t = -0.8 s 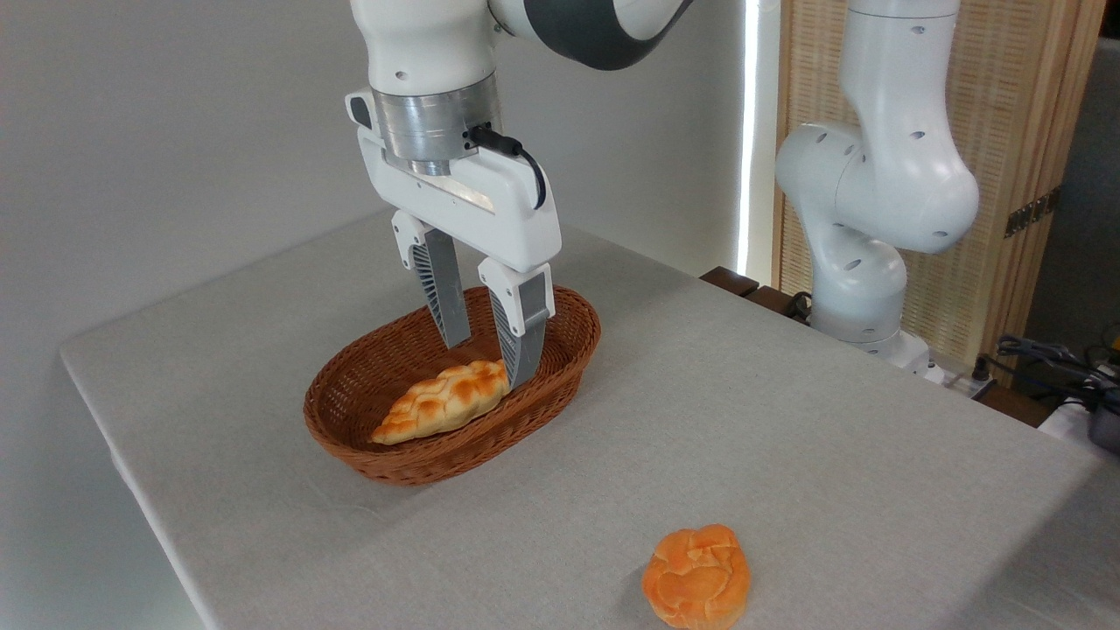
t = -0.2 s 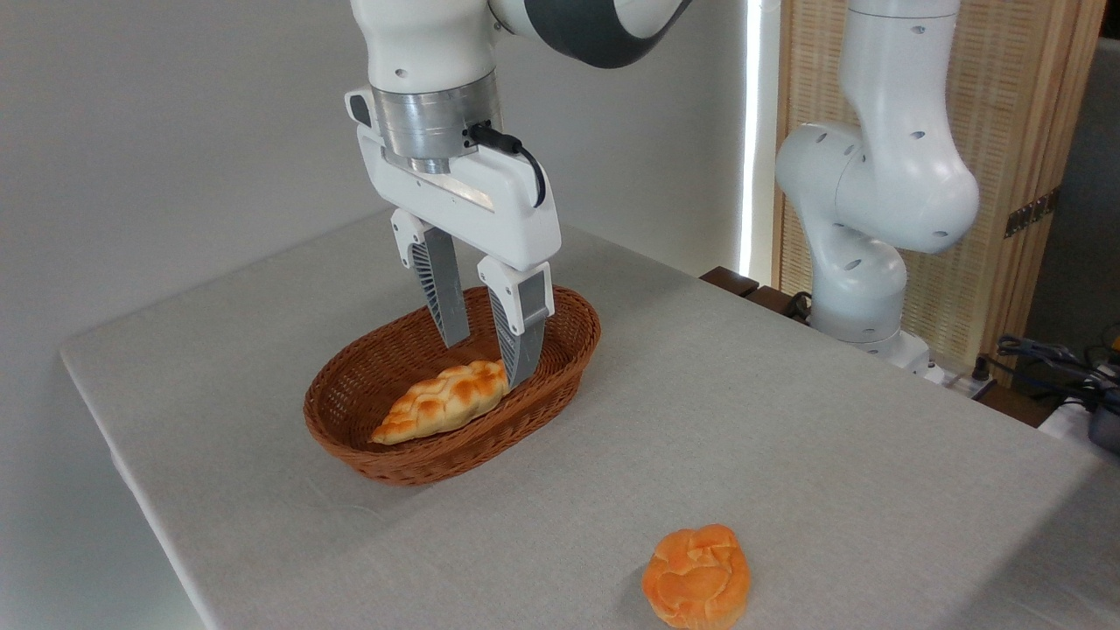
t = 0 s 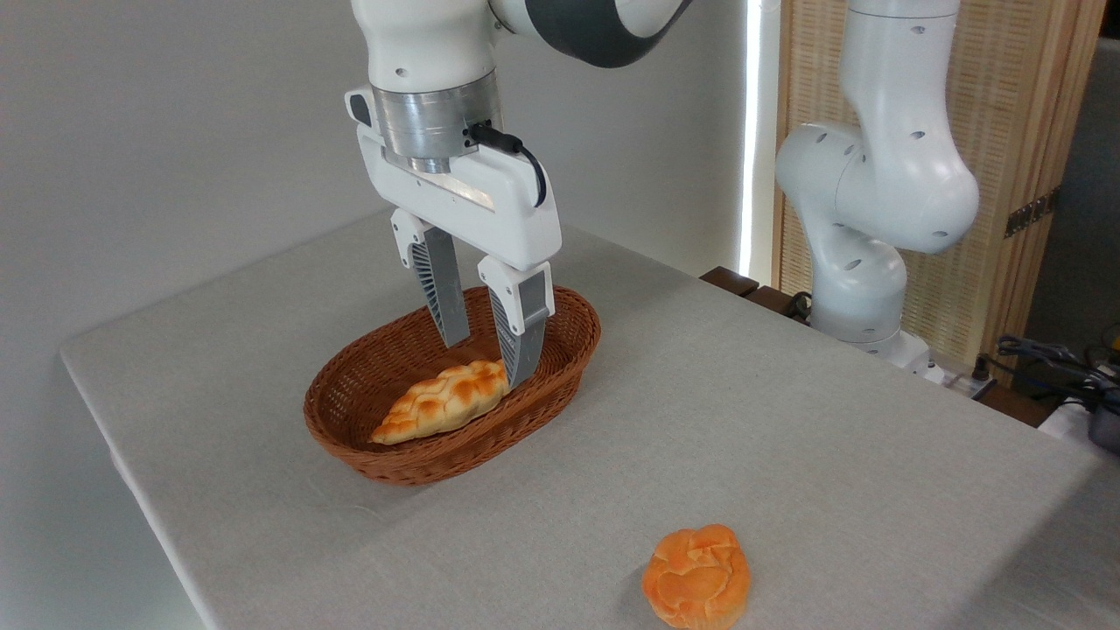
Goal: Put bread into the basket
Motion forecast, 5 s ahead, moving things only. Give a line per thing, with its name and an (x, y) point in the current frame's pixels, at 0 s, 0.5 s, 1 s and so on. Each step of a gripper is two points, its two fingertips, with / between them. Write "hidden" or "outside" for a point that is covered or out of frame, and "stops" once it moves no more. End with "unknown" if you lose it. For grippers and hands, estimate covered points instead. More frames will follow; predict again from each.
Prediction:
round orange bread roll: (697, 578) (697, 578) (697, 578) (697, 578) (697, 578) (697, 578) (700, 581) (693, 581) (610, 493) (527, 405) (461, 337)
white robot gripper: (459, 343)/(523, 385) (466, 340)/(530, 381) (480, 345)/(542, 386) (538, 396)/(603, 449) (610, 480)/(683, 543) (641, 541)/(716, 609) (649, 548)/(719, 618) (658, 556)/(697, 598) (580, 472)/(612, 506) (502, 388)/(527, 414) (439, 323)/(460, 344)

